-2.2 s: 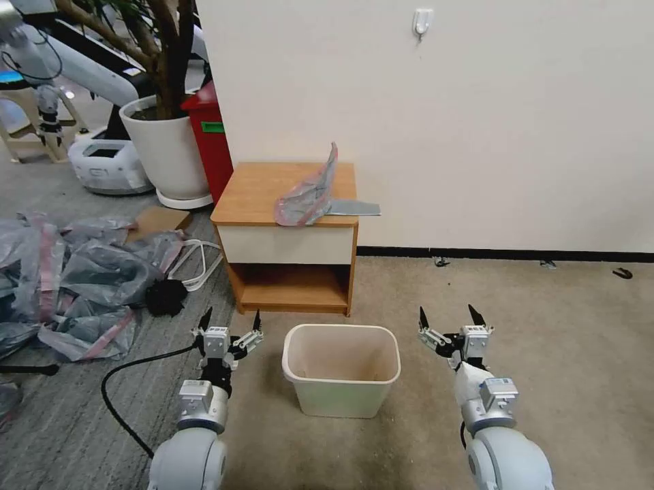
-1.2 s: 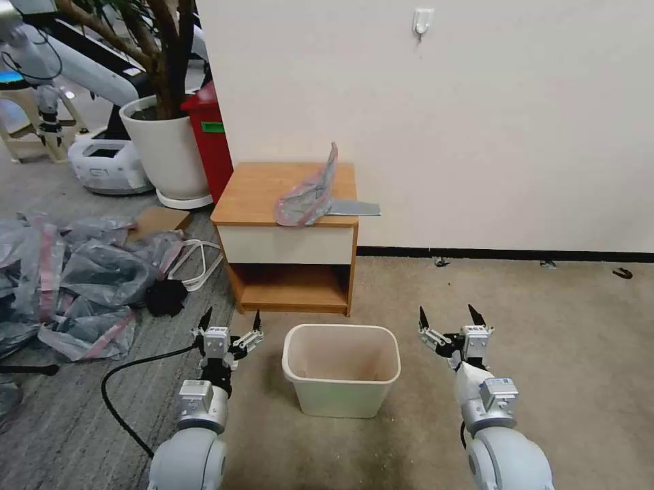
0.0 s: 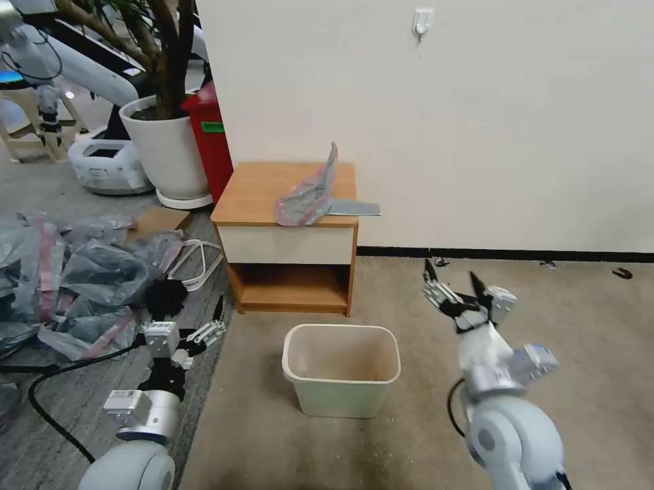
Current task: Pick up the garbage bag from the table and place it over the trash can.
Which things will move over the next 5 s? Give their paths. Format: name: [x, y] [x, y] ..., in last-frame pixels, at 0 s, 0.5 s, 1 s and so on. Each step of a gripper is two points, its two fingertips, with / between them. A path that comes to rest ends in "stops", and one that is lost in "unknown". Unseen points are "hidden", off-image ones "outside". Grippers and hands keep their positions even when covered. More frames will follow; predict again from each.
gray garbage bag with pink drawstring: [315, 198] [315, 198] [315, 198] [315, 198] [315, 198] [315, 198] [320, 201] [310, 285] [287, 345] [281, 350] [288, 349]
robot's left gripper: [170, 300]/[221, 299] [162, 313]/[214, 309] [153, 322]/[205, 316] [148, 325]/[201, 319] [148, 327]/[201, 320] [146, 329]/[199, 321] [146, 330]/[199, 322] [154, 326]/[205, 318] [155, 327]/[206, 320] [159, 323]/[210, 317] [164, 323]/[214, 317]
robot's right gripper: [470, 273]/[428, 261] [395, 259]/[382, 226] [375, 232]/[367, 198] [367, 225]/[357, 193] [368, 222]/[359, 193] [370, 211]/[367, 202] [374, 208]/[374, 208] [370, 264]/[370, 264] [345, 330]/[345, 330] [356, 337]/[355, 337] [384, 342]/[368, 336]

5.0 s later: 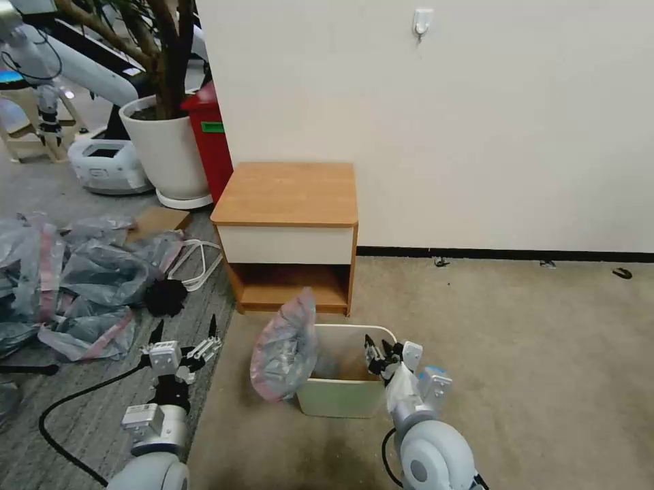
gray garbage bag with pink drawstring: [288, 349] [296, 345] [298, 345] [301, 345] [304, 344] [309, 343] [310, 346] [307, 347] [304, 346] [304, 339] [305, 339]
robot's left gripper: [164, 323]/[214, 317] [194, 316]/[242, 315] [242, 339]/[278, 342] [257, 345]/[282, 346] [266, 342]/[290, 344] [274, 347]/[299, 349] [281, 351]/[304, 351] [290, 355]/[302, 355] [288, 350]/[291, 350] [287, 339]/[290, 339] [289, 337]/[292, 337]
robot's right gripper: [384, 342]/[368, 336] [438, 303]/[398, 298] [443, 302]/[399, 295] [443, 307]/[400, 299] [447, 309]/[404, 300] [449, 312]/[406, 302] [449, 313]/[408, 304] [450, 313]/[411, 304] [453, 304]/[409, 296] [374, 321]/[334, 316] [332, 329]/[295, 322]

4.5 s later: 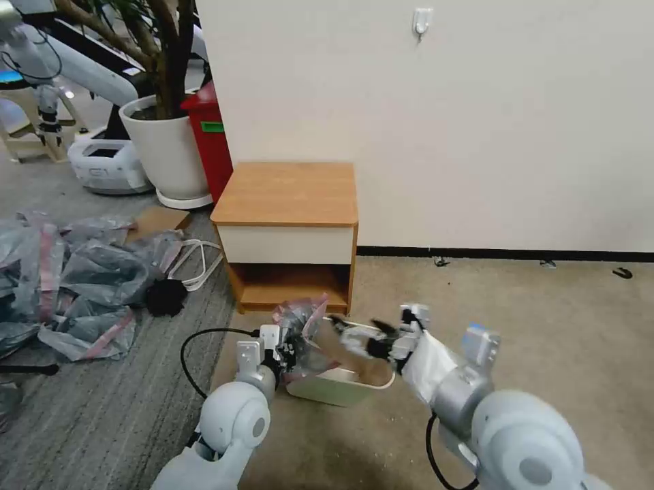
gray garbage bag with pink drawstring: [304, 339] [305, 339] [306, 339] [307, 339] [307, 340] [309, 337] [316, 333] [322, 326] [319, 316] [321, 313] [322, 310]
cream plastic trash can: [337, 360] [337, 359] [337, 357] [337, 355] [337, 355] [339, 355] [338, 354] [333, 347] [318, 320] [320, 315] [321, 309]
robot's left gripper: [287, 339]/[290, 339] [289, 337]/[292, 337] [290, 335]/[293, 336] [290, 333]/[293, 333] [289, 333]/[291, 333] [289, 333]/[292, 333] [292, 337]/[294, 337] [280, 326]/[283, 326] [268, 303]/[270, 302] [261, 288]/[264, 287] [270, 287]/[272, 286]
robot's right gripper: [374, 321]/[334, 316] [332, 329]/[295, 322] [326, 328]/[290, 322] [327, 330]/[303, 326] [321, 328]/[319, 328] [324, 324]/[324, 324] [343, 306]/[343, 306] [374, 299]/[374, 299] [386, 302]/[386, 302] [388, 314]/[388, 314] [384, 327]/[384, 327]

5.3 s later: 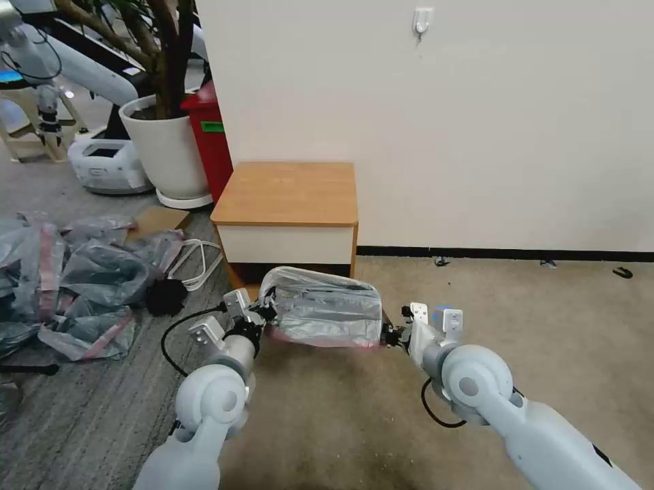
gray garbage bag with pink drawstring: [323, 308] [318, 305] [313, 301] [308, 297] [308, 294] [309, 292] [309, 290] [310, 287] [306, 284] [302, 281] [299, 281]
cream plastic trash can: [322, 305] [316, 304] [310, 302] [305, 300] [302, 297] [300, 294] [300, 292] [302, 291] [298, 289] [294, 288] [291, 288]
robot's left gripper: [270, 287]/[273, 286] [264, 292]/[267, 291] [259, 293]/[261, 292] [256, 292]/[258, 291] [255, 285]/[257, 284] [252, 286]/[254, 285] [253, 285]/[255, 284] [255, 284]/[258, 283] [253, 284]/[255, 283] [248, 281]/[250, 280] [236, 280]/[238, 279]
robot's right gripper: [382, 327]/[382, 327] [382, 324]/[382, 324] [404, 297]/[383, 299] [402, 302]/[365, 291] [369, 337]/[338, 317] [351, 332]/[323, 311] [346, 328]/[322, 310] [341, 320]/[330, 312] [339, 318]/[339, 318] [344, 316]/[339, 313] [343, 314]/[329, 305]

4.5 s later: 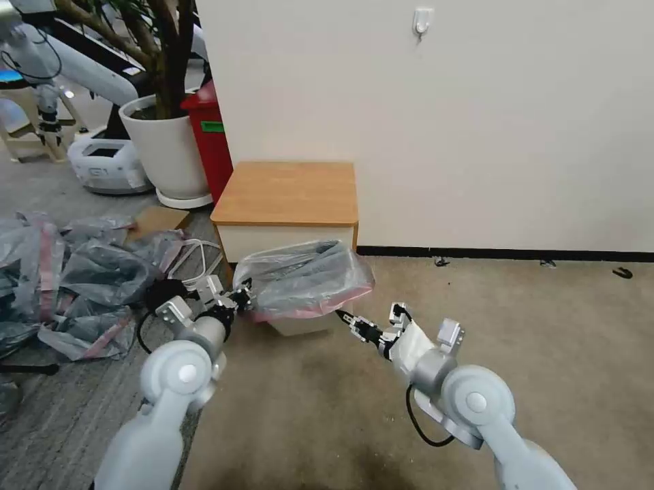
gray garbage bag with pink drawstring: [302, 281] [299, 281] [295, 281] [293, 281] [296, 282] [296, 282] [293, 282] stops
robot's right gripper: [344, 316]/[339, 313] [343, 314]/[329, 305] [338, 311]/[324, 300] [332, 302]/[321, 293] [328, 295]/[324, 292] [328, 297]/[328, 297] [333, 301]/[333, 301] [335, 302]/[335, 302] [335, 305]/[335, 305] [334, 306]/[329, 305] [340, 320]/[331, 319]

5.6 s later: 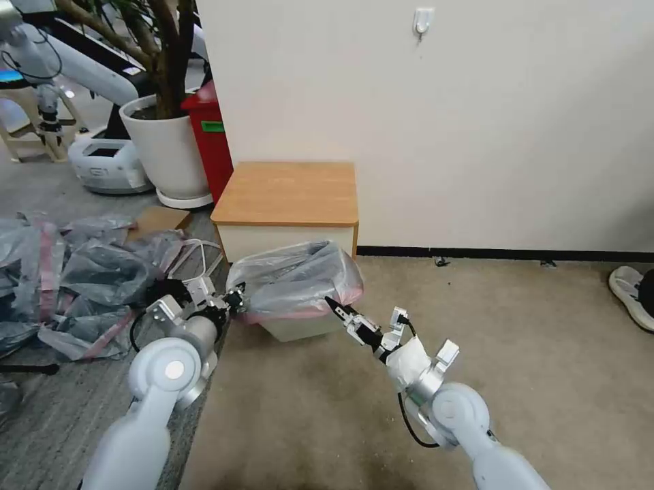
gray garbage bag with pink drawstring: [294, 282] [296, 283] [297, 283] [298, 283] [298, 284] [290, 285] [289, 296] [293, 304] [298, 307] [300, 309] [302, 312]
cream plastic trash can: [290, 291] [291, 291] [292, 292] [292, 292] [292, 294] [285, 294] [284, 302] [288, 309] [294, 311] [296, 312] [297, 314]
robot's left gripper: [242, 285]/[244, 284] [244, 286]/[246, 285] [246, 287]/[248, 285] [246, 288]/[248, 286] [247, 289]/[249, 288] [236, 287]/[238, 285] [232, 290]/[234, 289] [242, 299]/[244, 298] [248, 299]/[250, 298] stops
robot's right gripper: [339, 303]/[329, 300] [334, 298]/[332, 297] [335, 299]/[335, 299] [345, 314]/[345, 314] [351, 327]/[350, 327] [369, 325]/[365, 325] [386, 310]/[373, 318] [367, 306]/[348, 318] [378, 313]/[359, 323] [367, 312]/[358, 318] [367, 321]/[367, 321]

